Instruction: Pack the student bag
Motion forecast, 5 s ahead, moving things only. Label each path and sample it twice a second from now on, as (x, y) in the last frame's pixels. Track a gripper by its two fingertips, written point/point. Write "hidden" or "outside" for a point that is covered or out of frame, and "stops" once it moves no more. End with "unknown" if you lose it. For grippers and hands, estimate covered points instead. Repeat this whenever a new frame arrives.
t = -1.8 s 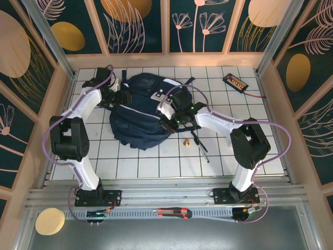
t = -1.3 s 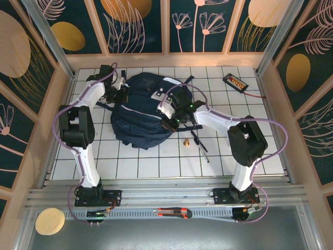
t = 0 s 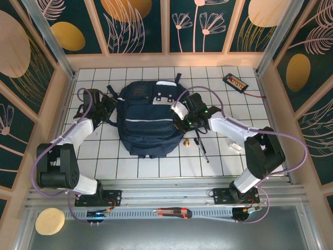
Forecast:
navy blue backpack: (151, 118) (152, 116) (151, 114) (150, 113) (149, 115) (144, 114) (138, 113) (135, 114) stops
robot's left gripper: (114, 103)/(114, 102) (121, 112)/(128, 104) (124, 118)/(131, 113) (130, 116)/(130, 116) (130, 115)/(130, 114) (122, 114)/(123, 113) (119, 114)/(119, 114) (115, 114)/(115, 113) (119, 119)/(119, 118) (117, 117)/(117, 116) (119, 120)/(119, 119)
robot's right gripper: (176, 124)/(176, 124) (177, 119)/(177, 119) (175, 116)/(175, 116) (176, 122)/(176, 122) (171, 128)/(171, 128) (162, 128)/(162, 128) (155, 126)/(155, 126) (148, 127)/(149, 128) (157, 138)/(157, 138) (143, 135)/(143, 135) (150, 136)/(150, 136)

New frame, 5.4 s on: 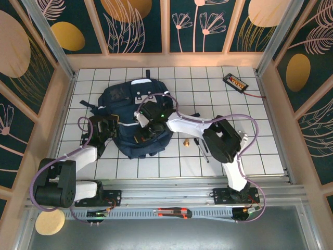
navy blue backpack: (136, 117) (134, 116) (136, 115) (137, 114) (138, 113) (140, 111) (138, 110) (138, 109) (138, 109) (138, 106) (139, 104)
robot's left gripper: (117, 119)/(117, 118) (116, 119)/(115, 118) (119, 119)/(119, 118) (119, 118)/(119, 117) (120, 118)/(120, 117) (121, 116)/(121, 115) (114, 109)/(124, 99) (118, 112)/(127, 109) (124, 117)/(132, 114) (128, 116)/(135, 113) (130, 113)/(135, 110)
robot's right gripper: (137, 141)/(137, 141) (130, 140)/(133, 139) (160, 116)/(166, 117) (160, 114)/(166, 117) (154, 108)/(160, 111) (144, 112)/(149, 116) (141, 104)/(141, 105) (136, 92)/(137, 93) stops

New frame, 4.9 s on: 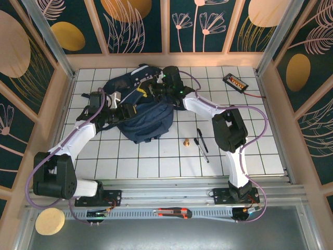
robot's left gripper: (130, 113)/(135, 111) (134, 108)/(135, 108) (125, 112)/(126, 112) (112, 114)/(112, 114) (87, 101)/(106, 97) (126, 96)/(143, 104) (132, 99)/(132, 99) (132, 97)/(132, 98) (134, 99)/(135, 99) (134, 102)/(135, 102) (135, 102)/(136, 102)
robot's right gripper: (137, 90)/(137, 91) (135, 90)/(135, 91) (140, 95)/(140, 96) (145, 97)/(146, 98) (150, 89)/(151, 90) (144, 88)/(144, 89) (137, 89)/(139, 92) (165, 84)/(178, 92) (204, 138)/(212, 139) (199, 136)/(205, 135) (199, 133)/(204, 133)

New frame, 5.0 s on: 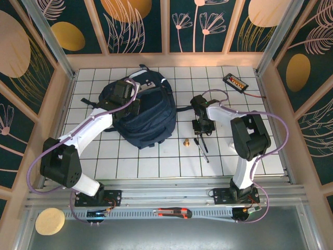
black pen: (202, 140) (202, 140) (191, 113) (179, 91) (169, 90) (158, 90) (150, 89) hidden hidden hidden hidden
robot's left gripper: (135, 102)/(136, 102) (135, 102)/(136, 102) (136, 102)/(137, 102) (140, 98)/(140, 98) (142, 96)/(143, 96) (142, 96)/(143, 96) (142, 95)/(143, 95) (143, 97)/(143, 97) (141, 100)/(142, 100) (139, 104)/(140, 104) (139, 107)/(140, 107)
robot's right gripper: (199, 133)/(204, 133) (200, 133)/(202, 133) (202, 114)/(204, 114) (178, 82)/(179, 83) (158, 84)/(159, 86) (155, 83)/(159, 89) (156, 82)/(161, 88) (189, 80)/(196, 84) (201, 106)/(211, 108) (205, 126)/(217, 129) (200, 147)/(211, 148)

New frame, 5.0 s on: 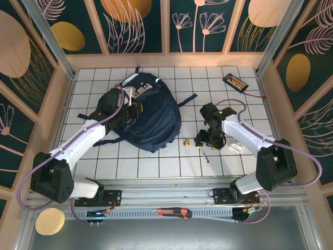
white pen with black cap: (201, 150) (201, 150) (204, 149) (204, 146) (195, 107) (168, 99) (153, 99) (148, 99) hidden hidden hidden
robot's left gripper: (139, 107)/(140, 107) (139, 107)/(140, 107) (140, 107)/(140, 107) (140, 107)/(141, 107) (140, 106)/(141, 106) (143, 103)/(144, 103) (143, 102)/(144, 102) (142, 102)/(143, 102) (143, 101)/(144, 101) (147, 99)/(148, 99) (147, 95)/(159, 94)
robot's right gripper: (199, 147)/(211, 148) (196, 147)/(206, 148) (200, 147)/(205, 147) (203, 143)/(205, 143) (194, 101)/(196, 102) (166, 90)/(167, 91) (154, 98)/(155, 100) (148, 99)/(153, 102) (159, 84)/(173, 91) (203, 92)/(218, 102) (170, 114)/(186, 119)

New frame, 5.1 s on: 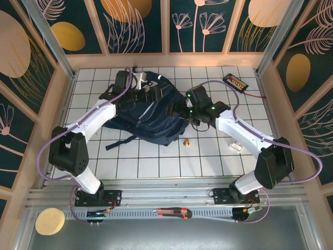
navy blue backpack: (149, 109) (148, 109) (147, 109) (146, 109) (148, 109) (153, 107) (151, 103) (148, 101) stops
robot's left gripper: (146, 95)/(160, 93) (112, 98)/(127, 91) (109, 119)/(116, 107) (97, 119)/(105, 105) (104, 117)/(109, 105) (119, 116)/(119, 114) stops
robot's right gripper: (169, 113)/(185, 118) (165, 109)/(181, 115) (156, 111)/(171, 118) (157, 112)/(173, 119) (159, 111)/(175, 118) (164, 109)/(179, 117) (162, 97)/(177, 103) (170, 98)/(187, 101) (154, 126)/(167, 128) (154, 124)/(164, 127) (153, 120)/(162, 123)

